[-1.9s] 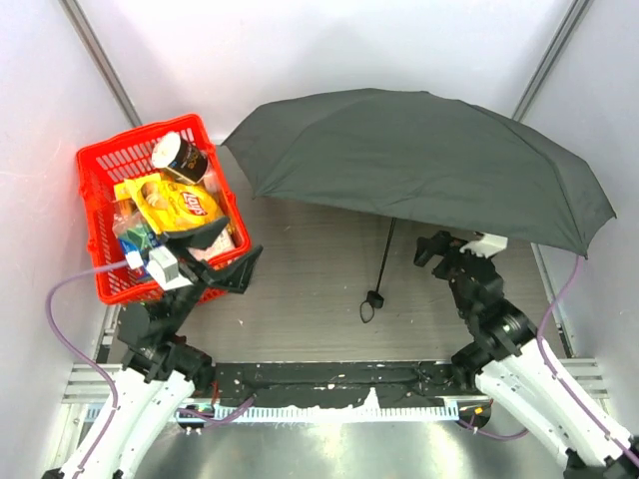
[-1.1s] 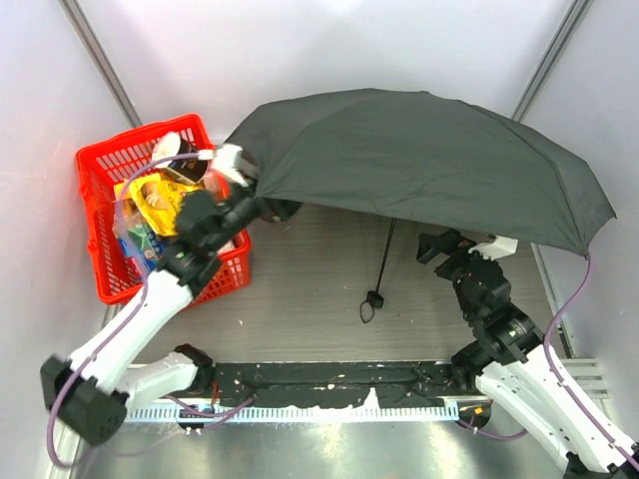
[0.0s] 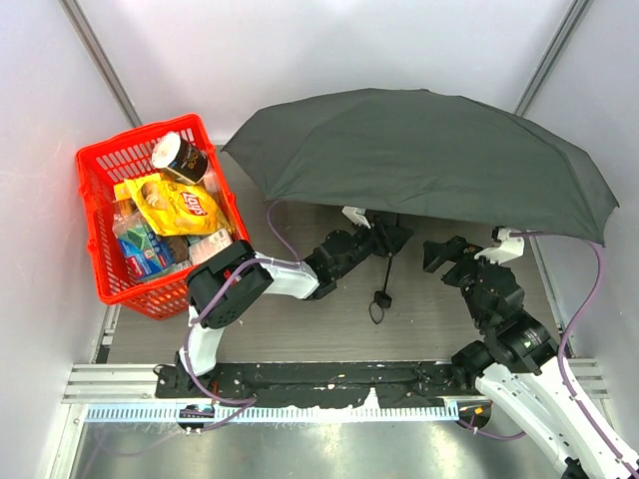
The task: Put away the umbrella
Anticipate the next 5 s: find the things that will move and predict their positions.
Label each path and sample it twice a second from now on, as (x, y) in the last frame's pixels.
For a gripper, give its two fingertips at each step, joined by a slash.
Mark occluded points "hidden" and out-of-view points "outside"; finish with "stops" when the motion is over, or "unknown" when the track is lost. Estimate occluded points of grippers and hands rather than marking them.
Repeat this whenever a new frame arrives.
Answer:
black folding umbrella: (417, 163) (446, 122) (434, 134) (434, 143) (441, 109) (438, 105) (430, 117) (427, 118) (427, 116) (427, 113) (426, 110)
robot's left gripper: (403, 228)/(412, 230) (413, 224)/(414, 224) (405, 237)/(407, 237) (392, 235)/(403, 239) (381, 221)/(397, 228) (409, 245)/(410, 245) (388, 243)/(391, 244) (387, 240)/(390, 241) (388, 241)/(390, 242) (387, 237)/(390, 238) (386, 234)/(388, 235)
robot's right gripper: (426, 243)/(456, 252) (420, 217)/(451, 229) (399, 155)/(426, 167) (399, 166)/(403, 167) (406, 128)/(406, 129) (403, 142)/(401, 143) (420, 135)/(434, 151) (422, 118)/(432, 139) (432, 95)/(436, 112) (426, 91)/(429, 104) (422, 92)/(425, 104)

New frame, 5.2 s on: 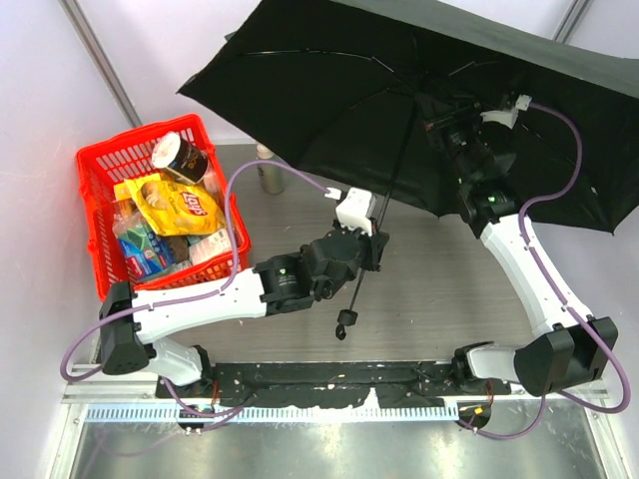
black folding umbrella: (426, 109) (443, 117) (438, 127) (433, 104) (423, 137) (409, 153) (402, 148) (400, 150) (400, 162) (413, 170) (408, 170)
robot's left gripper: (385, 234)/(388, 235) (389, 237)/(392, 238) (385, 235)/(388, 237) (374, 233)/(377, 235) (376, 213)/(379, 214) (373, 216)/(376, 217) (373, 212)/(376, 213) (368, 208)/(374, 210) (356, 250)/(375, 258) (374, 259)/(375, 259) (365, 252)/(367, 252)
robot's right gripper: (421, 98)/(421, 101) (439, 107)/(441, 113) (432, 130)/(434, 135) (408, 141)/(411, 145) (373, 191)/(376, 193) (374, 174)/(386, 184) (363, 170)/(374, 178) (364, 172)/(368, 175) (383, 182)/(387, 185) (391, 190)/(395, 192) (382, 196)/(394, 205)

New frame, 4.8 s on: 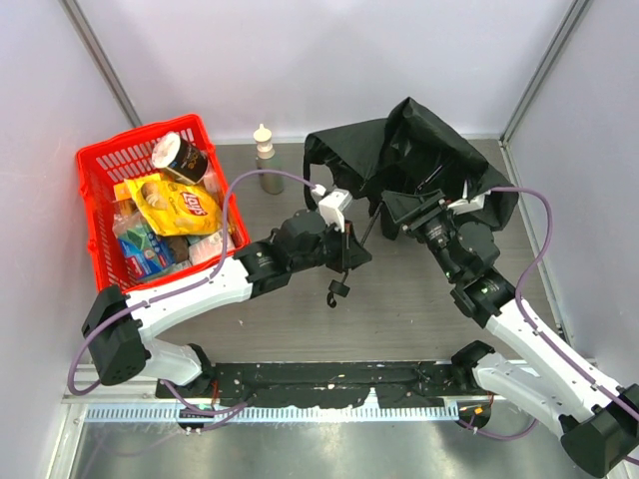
black folding umbrella: (409, 170) (403, 170) (402, 173) (402, 177) (399, 193) (405, 192) (425, 180) (420, 178) (420, 176) (423, 173) (425, 174)
robot's left gripper: (369, 254)/(370, 254) (363, 250)/(365, 250) (363, 251)/(365, 252) (360, 251)/(362, 252) (363, 254)/(365, 255) (368, 243)/(370, 243) (348, 230)/(375, 242) (337, 238)/(346, 229) (331, 195)/(340, 196) (367, 205)/(375, 205) (398, 218)/(410, 223)
robot's right gripper: (385, 192)/(393, 197) (380, 190)/(395, 205) (370, 184)/(382, 199) (376, 189)/(379, 193) (369, 205)/(371, 208) (366, 210)/(369, 213) (396, 195)/(398, 198) (394, 199)/(396, 198) (391, 199)/(393, 198) (391, 196)/(393, 196) (396, 193)/(398, 193)

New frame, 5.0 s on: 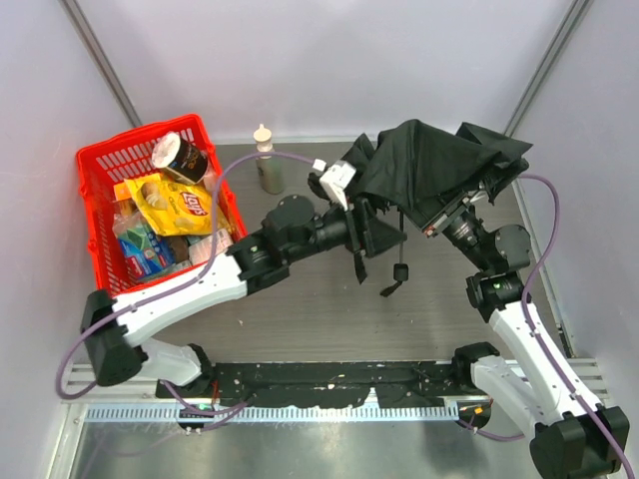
black folding umbrella: (425, 175) (412, 202) (403, 222) (398, 227) (394, 231) (398, 233) (406, 233) (414, 235) (374, 220) (329, 210) (324, 212)
robot's left gripper: (390, 224)/(405, 231) (316, 244)/(334, 260) (265, 225)/(290, 247) (321, 194)/(346, 208) (355, 203)/(364, 221) (383, 198)/(396, 212) (382, 204)/(401, 217) (403, 205)/(411, 215) (365, 196)/(374, 204) (285, 183)/(300, 182) (295, 186)/(307, 182)
robot's right gripper: (395, 195)/(396, 195) (388, 224)/(391, 220) (384, 239)/(388, 232) (379, 249)/(380, 240) (379, 254)/(380, 245) (379, 254)/(379, 246) (378, 260)/(377, 252) (379, 260)/(378, 251) (387, 248)/(393, 231) (400, 245)/(412, 246) (360, 233)/(371, 218)

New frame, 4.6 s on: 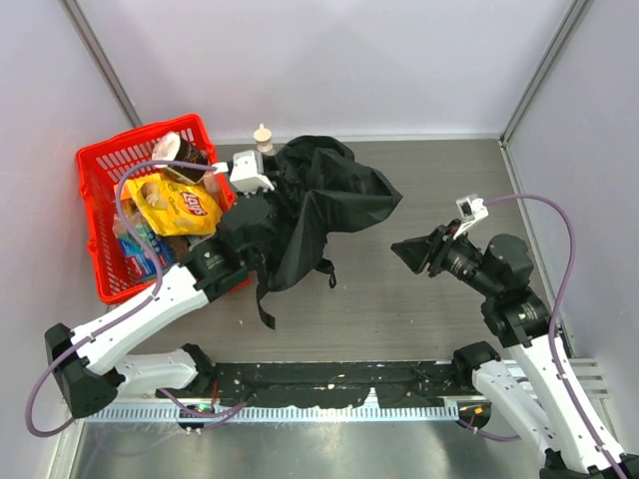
black folding umbrella: (318, 208) (327, 214) (338, 220) (346, 223) (346, 224) (345, 224) (350, 221) (353, 219) (342, 231) (326, 252) (324, 263)
robot's left gripper: (283, 184)/(298, 181) (306, 189)/(318, 185) (346, 193)/(354, 193) (362, 198)/(368, 201) (366, 204)/(372, 208) (367, 204)/(372, 208) (370, 202)/(375, 205) (373, 198)/(378, 199) (369, 215)/(379, 224) (313, 206)/(327, 231) (300, 223)/(334, 222)
robot's right gripper: (392, 246)/(403, 241) (336, 231)/(350, 216) (352, 228)/(377, 209) (341, 238)/(364, 218) (351, 238)/(379, 220) (336, 243)/(362, 224) (337, 234)/(369, 220) (342, 230)/(356, 223) (348, 248)/(359, 239) (359, 253)/(360, 252) (357, 263)/(358, 262)

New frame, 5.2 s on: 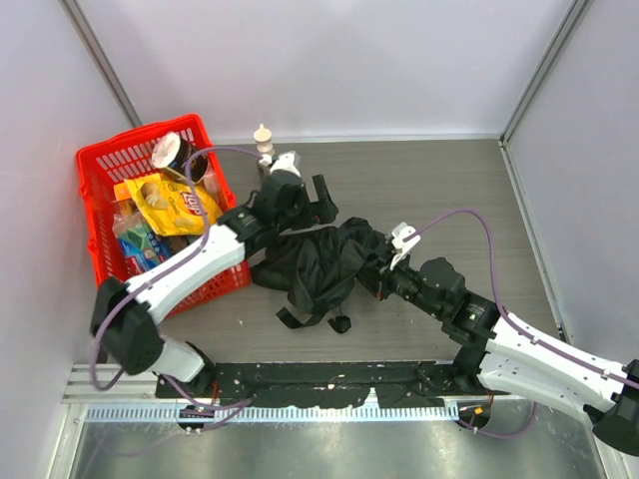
black folding umbrella: (323, 268) (321, 268) (332, 265) (351, 223) (347, 193) (346, 169) (361, 137) (361, 161) (335, 168) (329, 173) (327, 171)
robot's left gripper: (303, 216)/(337, 210) (316, 250)/(347, 244) (345, 241)/(348, 240) (341, 194)/(346, 193) (324, 173)/(327, 169) (324, 149)/(324, 144) (336, 119)/(333, 114) (338, 137)/(336, 135) (304, 144)/(307, 146) (301, 157)/(304, 161) (299, 153)/(304, 159)
robot's right gripper: (355, 267)/(355, 266) (354, 269)/(355, 268) (352, 279)/(360, 272) (360, 271)/(383, 258) (331, 289)/(351, 271) (325, 265)/(345, 243) (340, 265)/(340, 265) (348, 262)/(367, 255) (385, 271)/(403, 270) (377, 208)/(394, 212) (345, 233)/(354, 235)

